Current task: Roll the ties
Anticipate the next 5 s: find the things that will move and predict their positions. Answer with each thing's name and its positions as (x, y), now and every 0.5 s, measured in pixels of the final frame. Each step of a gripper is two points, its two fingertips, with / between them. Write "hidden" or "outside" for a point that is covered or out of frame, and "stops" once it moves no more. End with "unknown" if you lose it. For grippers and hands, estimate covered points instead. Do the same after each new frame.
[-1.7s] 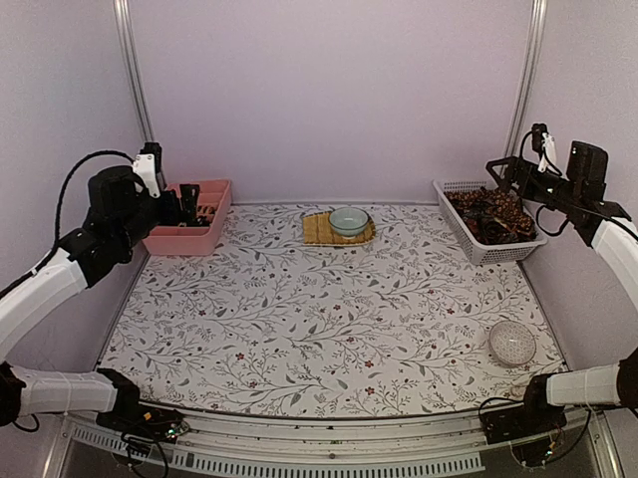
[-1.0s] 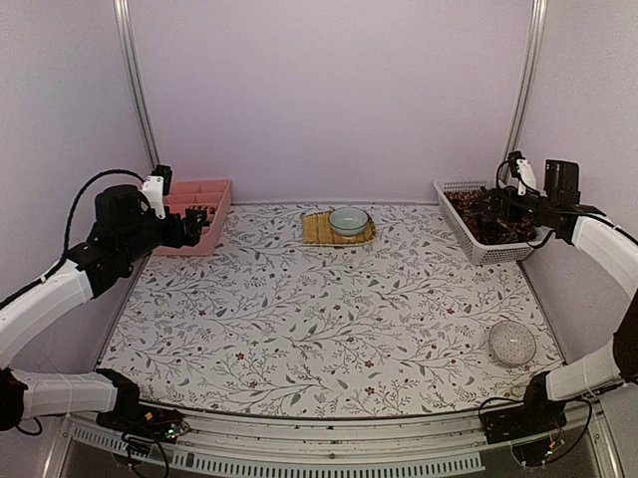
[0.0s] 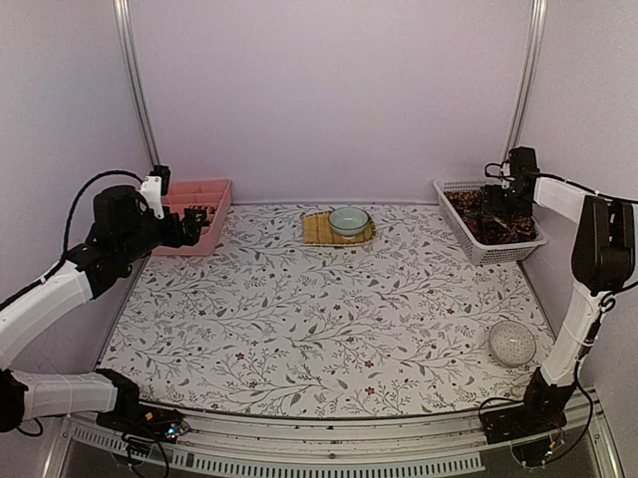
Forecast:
brown floral tie: (498, 211) (498, 211) (498, 211) (498, 211) (456, 176) (419, 167) (412, 197) (392, 208) (386, 212) stops
robot's left gripper: (171, 210)/(207, 214) (169, 210)/(205, 214) (168, 210)/(204, 213) (167, 210)/(204, 213) (167, 211)/(204, 214) (169, 208)/(205, 213) (206, 213)/(238, 224) (254, 250)/(285, 271) (324, 248)/(349, 281) (350, 250)/(374, 282) (357, 264)/(376, 300)
robot's right gripper: (486, 203)/(516, 207) (494, 198)/(522, 205) (492, 209)/(509, 213) (497, 207)/(498, 207) (470, 161)/(471, 161) (426, 126)/(427, 126) (416, 153)/(416, 152) (396, 153)/(396, 152) (393, 158)/(392, 157) stops

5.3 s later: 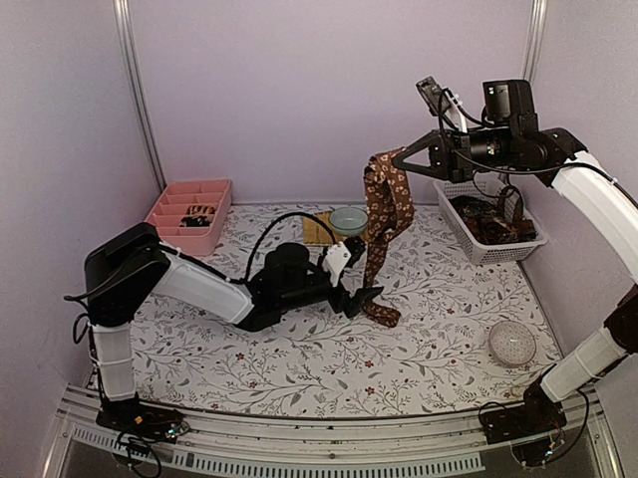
brown floral tie: (387, 214) (381, 229) (367, 237) (353, 295) (322, 296) (321, 296) (330, 294) (355, 293) (365, 295) stops
robot's left gripper: (361, 259)/(382, 291) (349, 271)/(350, 271) (260, 228)/(260, 228) (222, 259)/(223, 259) (203, 269)/(205, 270) (193, 262)/(212, 274) (192, 256)/(221, 271) (203, 260)/(235, 274) (202, 271)/(236, 282) (205, 280)/(237, 288) (216, 287)/(236, 292)
robot's right gripper: (394, 162)/(393, 162) (395, 173)/(395, 173) (407, 224)/(408, 223) (387, 280)/(397, 273) (395, 294)/(408, 283) (390, 282)/(403, 274) (405, 284)/(418, 274) (469, 292)/(482, 281) (443, 256)/(459, 245) (405, 255)/(420, 244) (403, 267)/(417, 256)

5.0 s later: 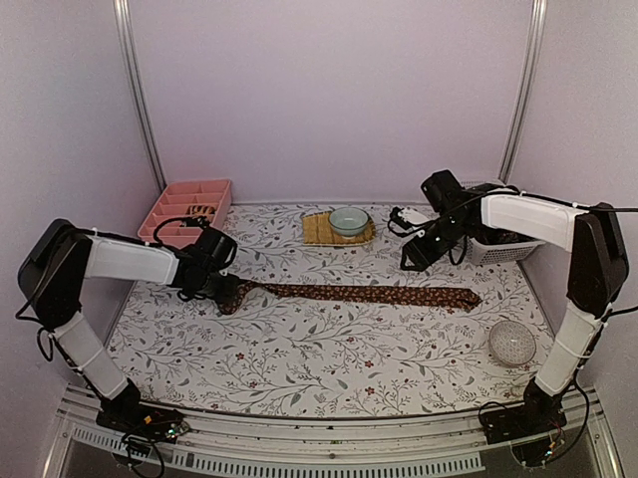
brown floral tie: (365, 295) (365, 295) (365, 294) (366, 294) (368, 294) (375, 297) (382, 299) (387, 301) (387, 301) (387, 301) (392, 301)
robot's left gripper: (216, 287)/(234, 292) (221, 290)/(225, 291) (219, 263)/(221, 264) (211, 274)/(220, 286) (196, 260)/(225, 278) (195, 268)/(228, 274) (211, 282)/(242, 282) (221, 295)/(245, 289) (233, 294)/(238, 293) (236, 286)/(238, 286) (249, 282)/(252, 283)
robot's right gripper: (403, 267)/(417, 256) (401, 269)/(415, 259) (400, 270)/(413, 260) (404, 279)/(418, 268) (418, 297)/(430, 288) (444, 295)/(456, 286) (457, 301)/(472, 288) (444, 295)/(459, 283) (415, 282)/(427, 271) (386, 267)/(399, 258) (406, 305)/(418, 296)

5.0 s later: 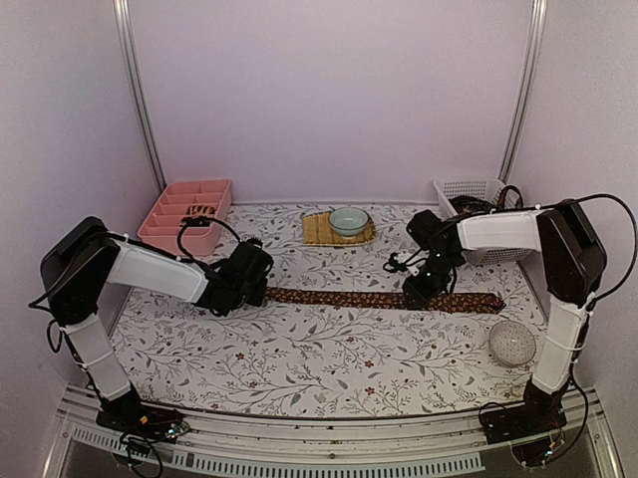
brown floral tie: (393, 301) (399, 301) (411, 298) (426, 298) stops
robot's left gripper: (248, 282)/(252, 283) (248, 280)/(252, 281) (272, 282)/(275, 283) (298, 286)/(301, 287) (296, 285)/(299, 286) (286, 285)/(292, 287) (260, 290)/(282, 293) (263, 291)/(281, 290) (278, 293)/(283, 293) (296, 285)/(301, 285) (287, 291)/(292, 291)
robot's right gripper: (409, 306)/(421, 297) (452, 307)/(462, 300) (476, 304)/(485, 296) (495, 293)/(508, 282) (423, 270)/(437, 258) (370, 278)/(385, 267) (340, 269)/(357, 264) (321, 273)/(340, 271) (311, 281)/(333, 279) (308, 281)/(329, 282) (307, 281)/(328, 283)

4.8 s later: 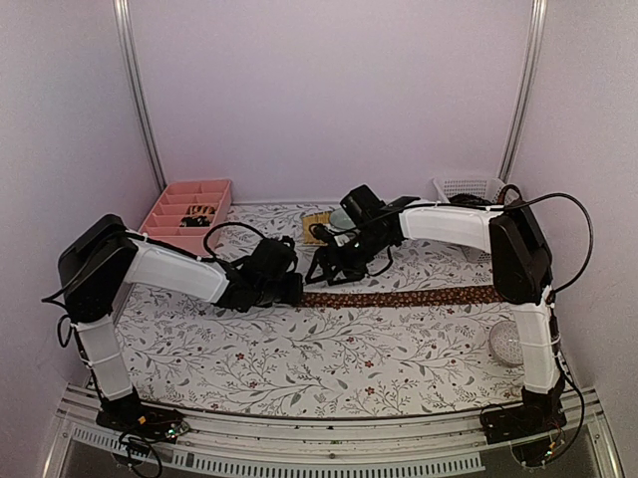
robot's left gripper: (295, 286)/(299, 287) (278, 294)/(292, 294) (272, 299)/(291, 296) (281, 298)/(298, 293) (286, 295)/(296, 293) (282, 299)/(291, 297) (280, 300)/(294, 303) (273, 285)/(301, 287) (254, 296)/(287, 297) (257, 289)/(292, 291) (257, 285)/(293, 286)
robot's right gripper: (307, 282)/(329, 284) (306, 286)/(327, 288) (309, 292)/(330, 293) (312, 299)/(334, 301) (312, 299)/(333, 302) (313, 299)/(335, 300) (317, 298)/(341, 299) (317, 285)/(339, 289) (338, 282)/(359, 282) (444, 263)/(465, 263) (468, 279)/(489, 278)

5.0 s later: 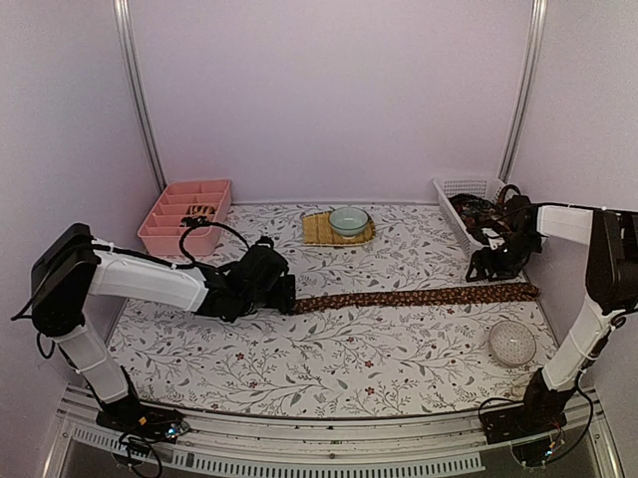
brown floral tie: (417, 298) (417, 298) (417, 298) (417, 298) (417, 298) (421, 298) (432, 300) stops
robot's left gripper: (257, 285)/(293, 286) (250, 281)/(285, 281) (247, 279)/(283, 279) (247, 275)/(283, 275) (245, 274)/(280, 274) (240, 274)/(276, 274) (239, 273)/(274, 273) (245, 283)/(282, 286) (239, 287)/(276, 287) (234, 287)/(271, 285) (233, 287)/(270, 285)
robot's right gripper: (468, 279)/(489, 278) (481, 284)/(503, 282) (481, 282)/(500, 280) (471, 289)/(483, 283) (474, 290)/(481, 286) (480, 299)/(487, 294) (504, 303)/(511, 298) (462, 285)/(473, 266) (369, 291)/(372, 263) (337, 315)/(337, 290) (335, 314)/(335, 302)

